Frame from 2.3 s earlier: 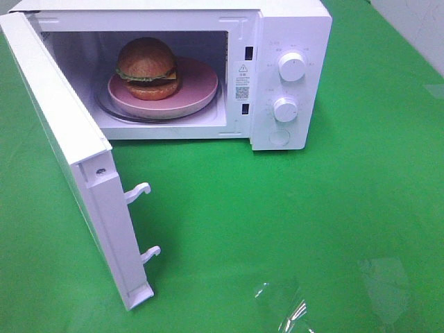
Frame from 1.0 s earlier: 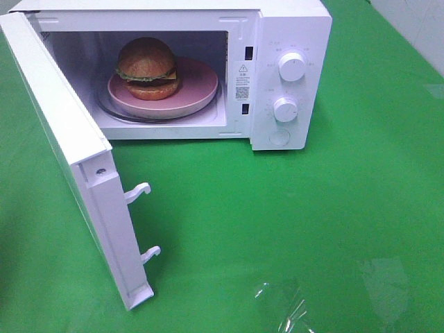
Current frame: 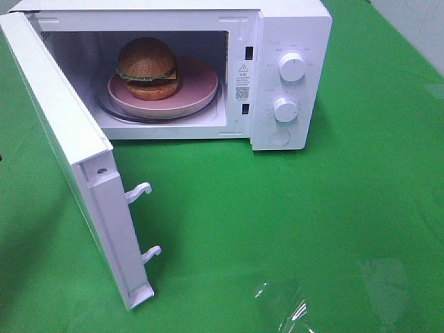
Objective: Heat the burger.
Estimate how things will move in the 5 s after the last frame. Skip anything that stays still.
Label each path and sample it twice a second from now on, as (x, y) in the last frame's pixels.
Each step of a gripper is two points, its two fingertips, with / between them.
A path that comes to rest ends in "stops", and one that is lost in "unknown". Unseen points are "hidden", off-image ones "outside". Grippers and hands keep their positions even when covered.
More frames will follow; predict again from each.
white microwave door: (75, 154) (75, 154) (113, 132) (121, 116) (129, 100) (137, 85) stops
left gripper: outside (40, 127)/(0, 132) (86, 126)/(14, 129) (127, 111)/(58, 113) (168, 95)/(103, 98) (209, 79)/(147, 82) (214, 85)/(154, 85) (216, 101)/(161, 97) (225, 213)/(154, 194) (143, 194)/(68, 182) (78, 178)/(0, 172)

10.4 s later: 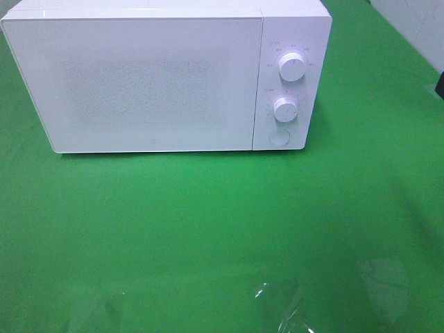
right gripper: outside outside (373, 108)/(434, 114) (324, 115)/(399, 118) (282, 118)/(361, 119) (265, 117)/(338, 118) (259, 112)/(325, 113) (259, 109)/(318, 110) (262, 108)/(314, 109) (266, 107)/(308, 109) (273, 107)/(298, 111)

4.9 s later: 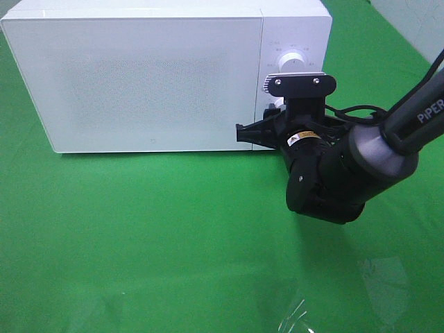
right gripper: (273, 108)/(298, 110) (275, 102)/(296, 117) (283, 98)/(287, 122) (287, 97)/(284, 122) (280, 99)/(283, 124) (263, 104)/(281, 128) (246, 109)/(279, 133) (242, 123)/(273, 120) (278, 154)/(283, 106) (329, 166)/(370, 118) outside

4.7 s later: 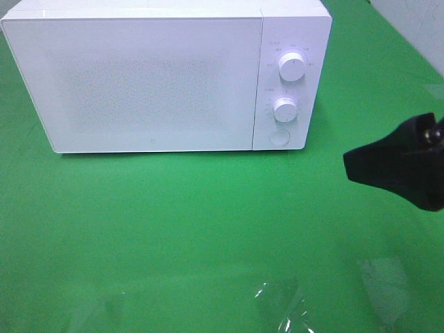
right gripper: (345, 164)/(416, 119) outside outside outside outside outside outside outside (398, 83)/(443, 76) (394, 102)/(443, 105) (372, 123)/(432, 127)

